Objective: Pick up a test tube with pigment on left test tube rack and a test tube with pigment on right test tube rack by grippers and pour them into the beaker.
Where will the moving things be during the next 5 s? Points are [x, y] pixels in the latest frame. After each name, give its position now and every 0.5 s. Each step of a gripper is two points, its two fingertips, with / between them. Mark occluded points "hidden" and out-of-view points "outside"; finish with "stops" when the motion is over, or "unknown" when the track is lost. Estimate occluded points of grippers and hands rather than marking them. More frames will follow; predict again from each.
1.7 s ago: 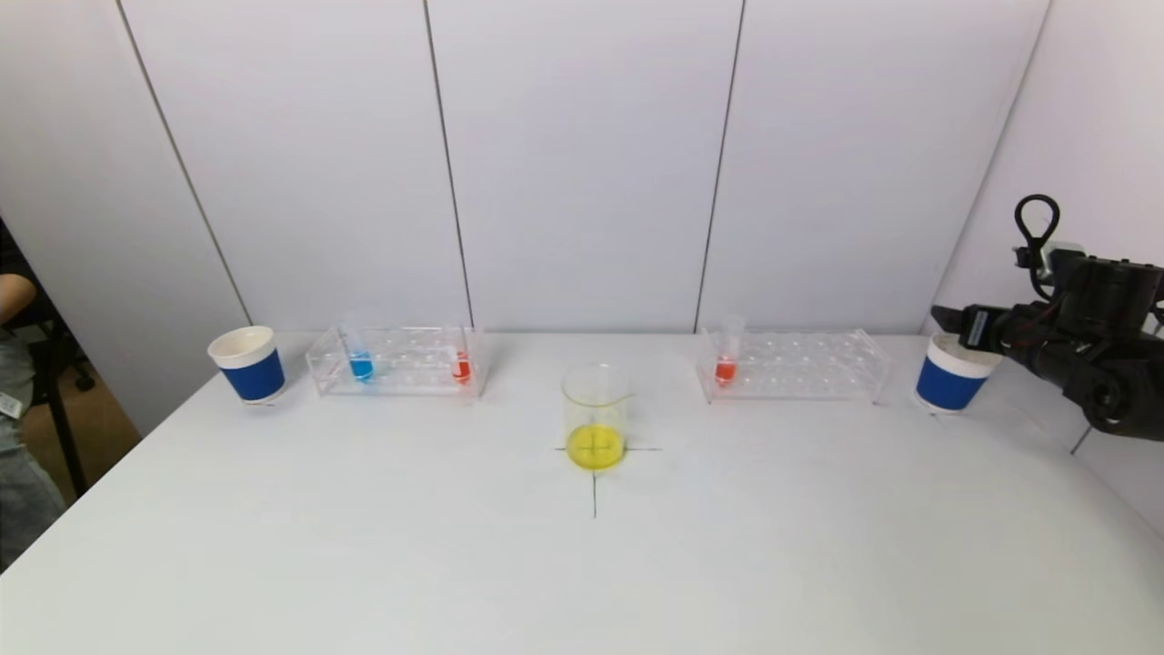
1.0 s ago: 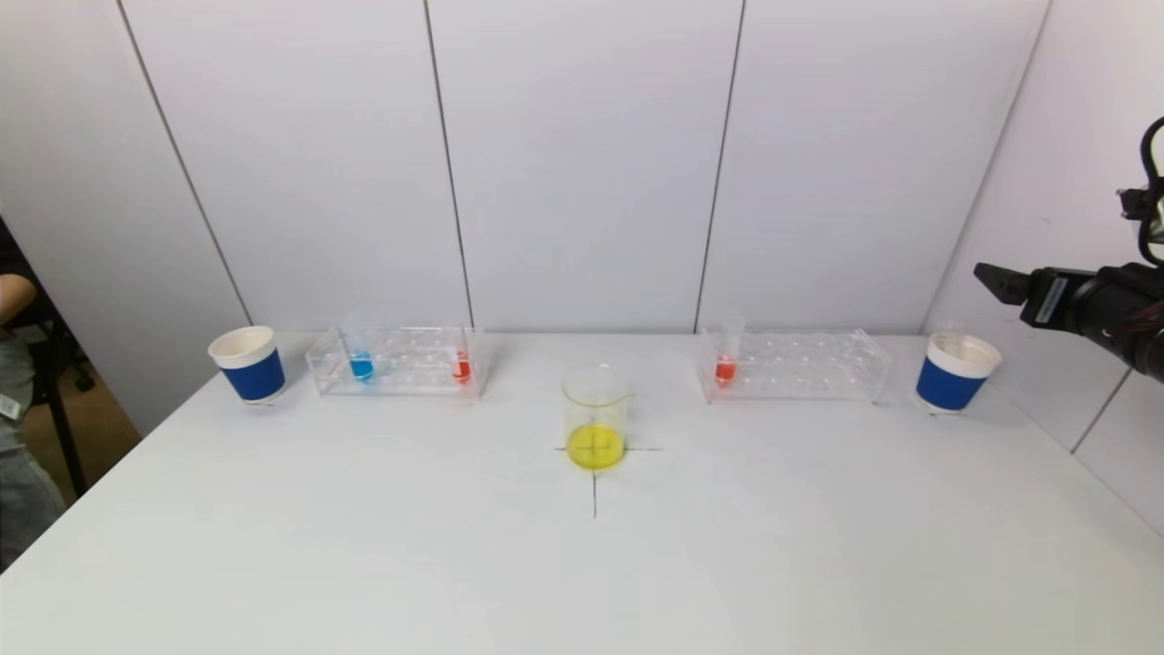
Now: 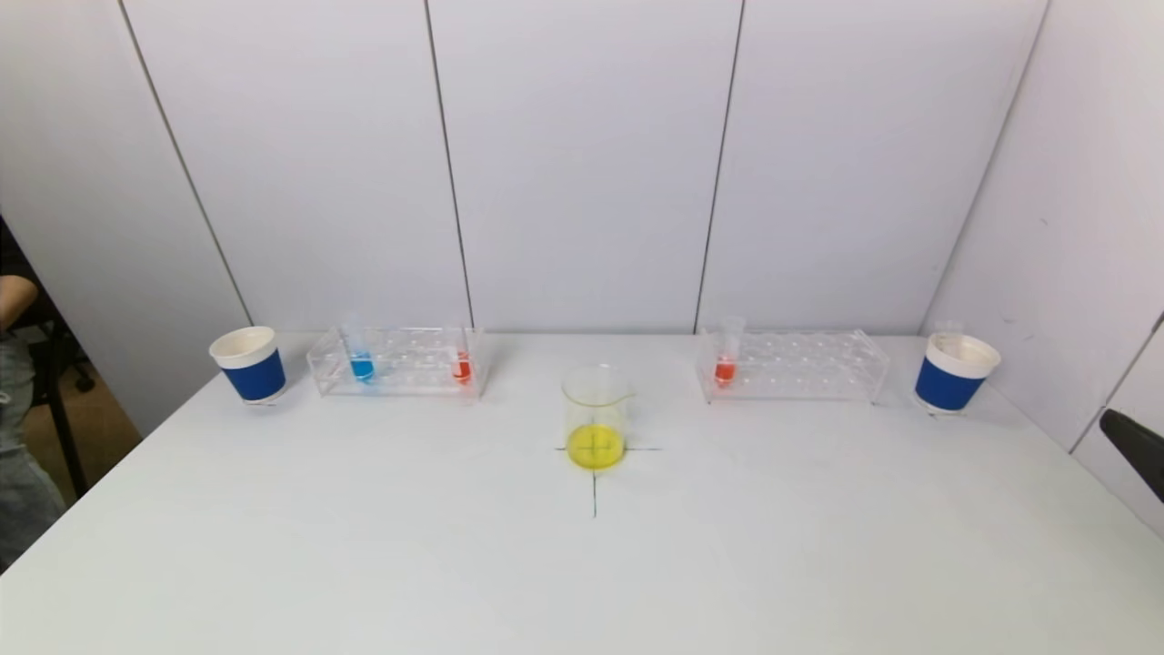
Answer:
robot's left gripper: outside outside outside outside outside outside outside outside outside outside outside/[90, 309]
robot's right gripper: [1135, 406]/outside outside outside outside outside outside stops

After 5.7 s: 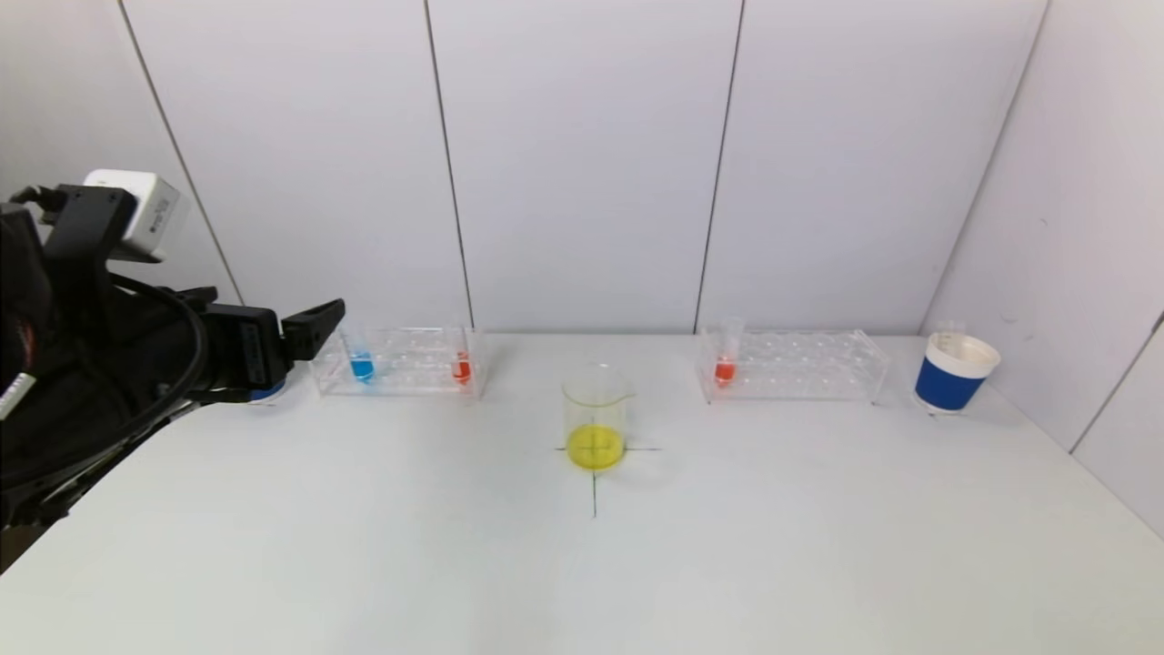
robot's left gripper: [206, 284]/[324, 292] [298, 312]/[399, 317] [343, 330]/[434, 332] [375, 347]/[458, 349] [393, 347]/[470, 347] [401, 346]/[476, 345] [400, 345]/[472, 342] [401, 343]/[472, 339] [403, 342]/[474, 338] [407, 340]/[477, 337] [414, 330]/[483, 327]

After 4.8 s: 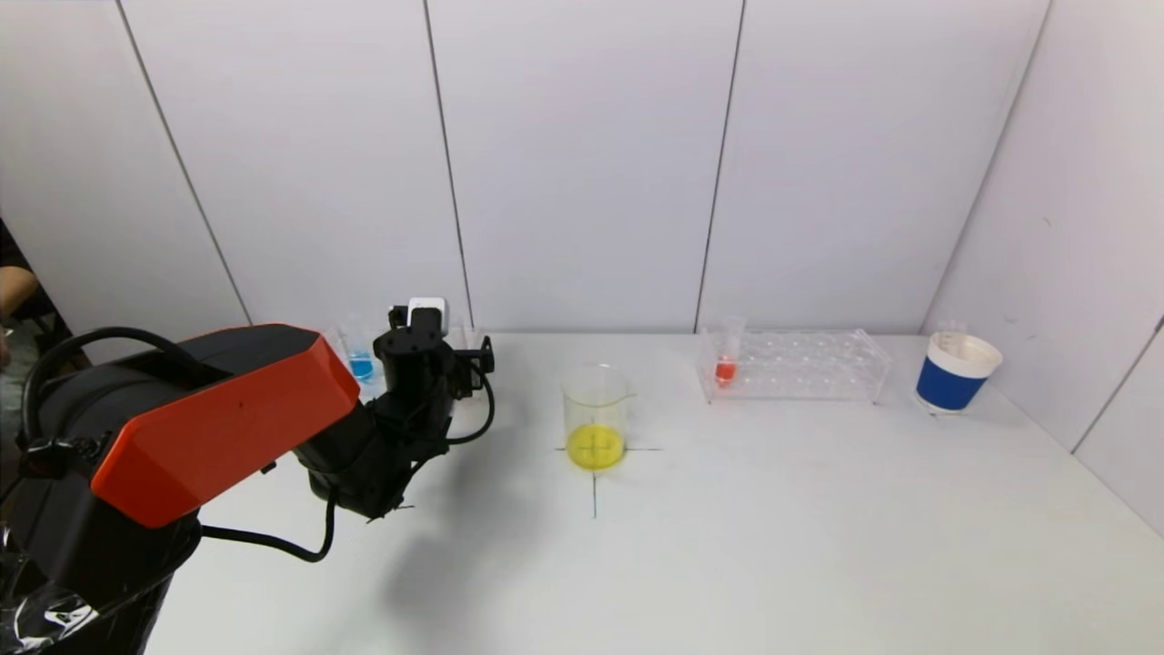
robot's left gripper: [412, 334]/[481, 331] [416, 328]/[485, 325] [418, 328]/[486, 325] [419, 328]/[487, 325] [421, 326]/[488, 323] [422, 324]/[489, 321] [420, 325]/[487, 322] [425, 326]/[479, 323] [444, 325]/[461, 324] stops

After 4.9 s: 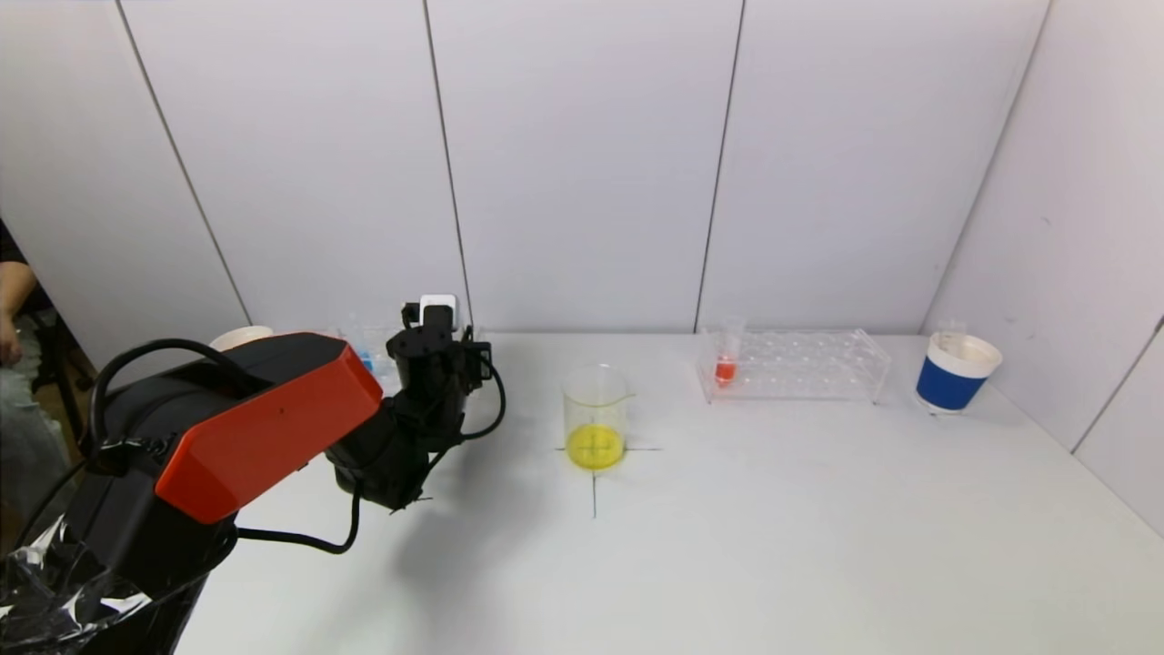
clear test tube for red pigment: [460, 353] [455, 321] [450, 290] [477, 273] [509, 258] [539, 244] [552, 248] [565, 253] [575, 257] [561, 264] [556, 272]
robot's left gripper: [444, 322]/[461, 322] [440, 297]/[457, 297] [436, 264]/[455, 264] [443, 211]/[462, 212] [510, 191]/[529, 198] [553, 214]/[569, 225] [578, 224]/[592, 237] [595, 229]/[605, 247] [599, 233]/[608, 253] [583, 241]/[589, 262] [570, 250]/[574, 271]

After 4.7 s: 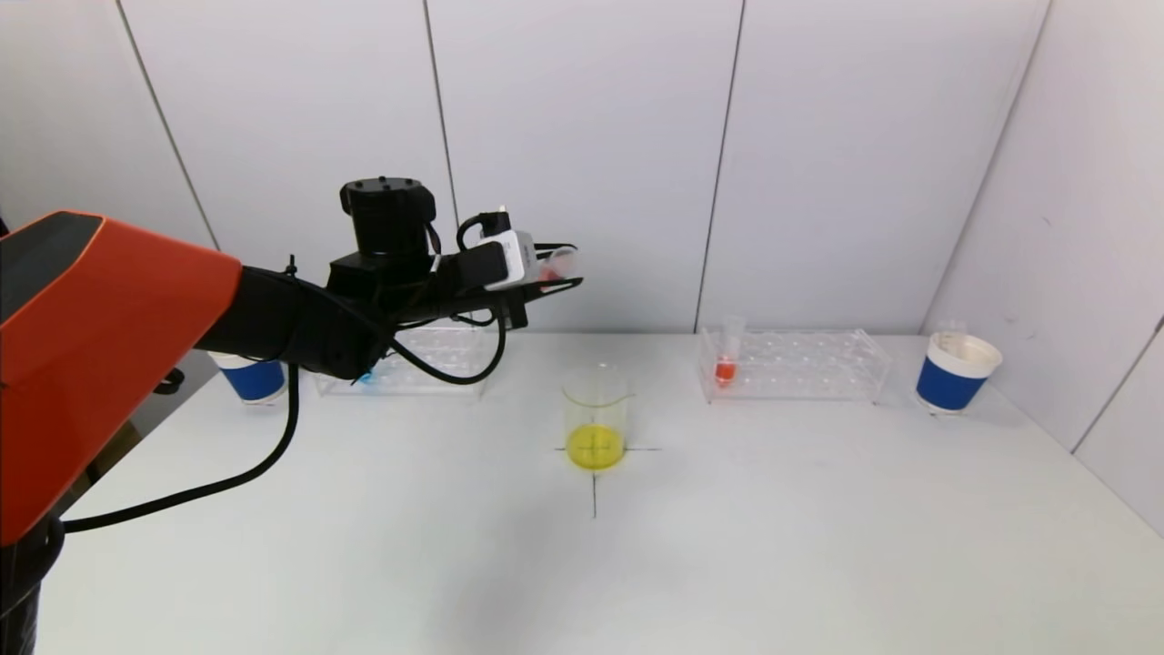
clear test tube for red pigment: [555, 267] [557, 276] [560, 284] [565, 294] [572, 309] stops
robot's left gripper: [572, 243]/[577, 264] [571, 253]/[574, 274] [580, 258]/[583, 279] [584, 266]/[586, 287] [592, 284]/[593, 304] [594, 294]/[595, 312] [596, 301]/[596, 320] [596, 304]/[595, 321] [597, 301]/[597, 318] stops

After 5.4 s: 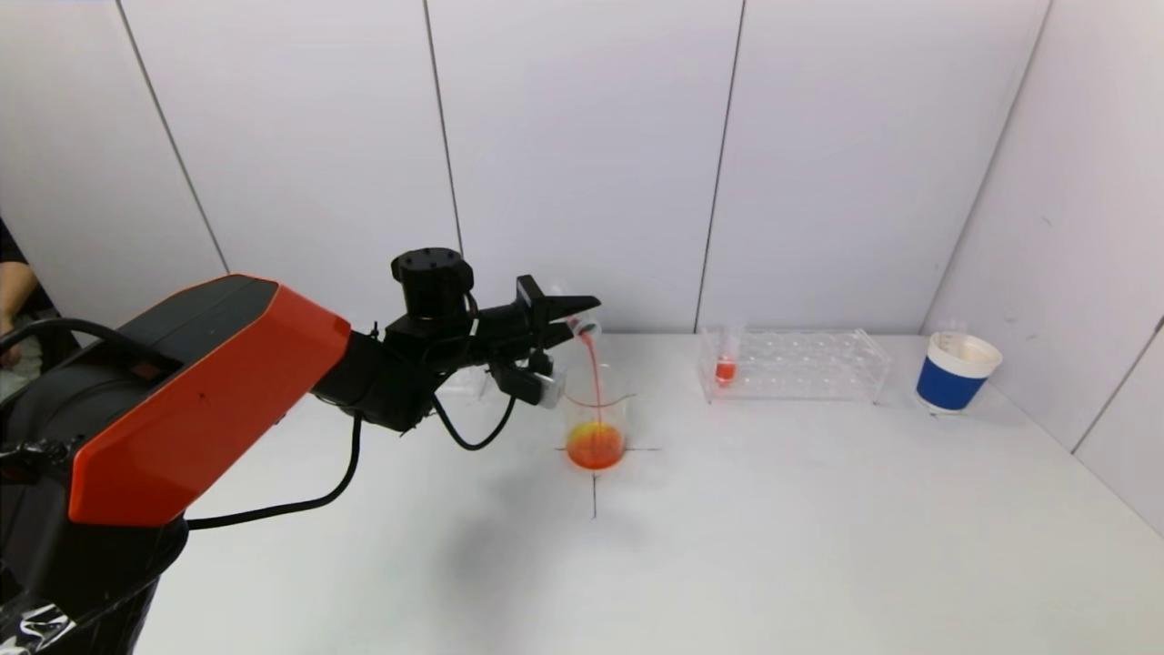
clear test tube for red pigment: [575, 313] [575, 310] [575, 307] [575, 302] [569, 284] [551, 250] [521, 227] [479, 213] [417, 186] [335, 167] hidden
robot's left gripper: [596, 295]/[593, 310] [597, 295]/[594, 309] [597, 293]/[594, 306] [597, 288]/[594, 302] [588, 252]/[589, 269] [567, 220]/[573, 239] [527, 187]/[540, 204] [480, 179]/[498, 191] [410, 149]/[431, 157] [314, 134]/[338, 138] [209, 143]/[235, 143]

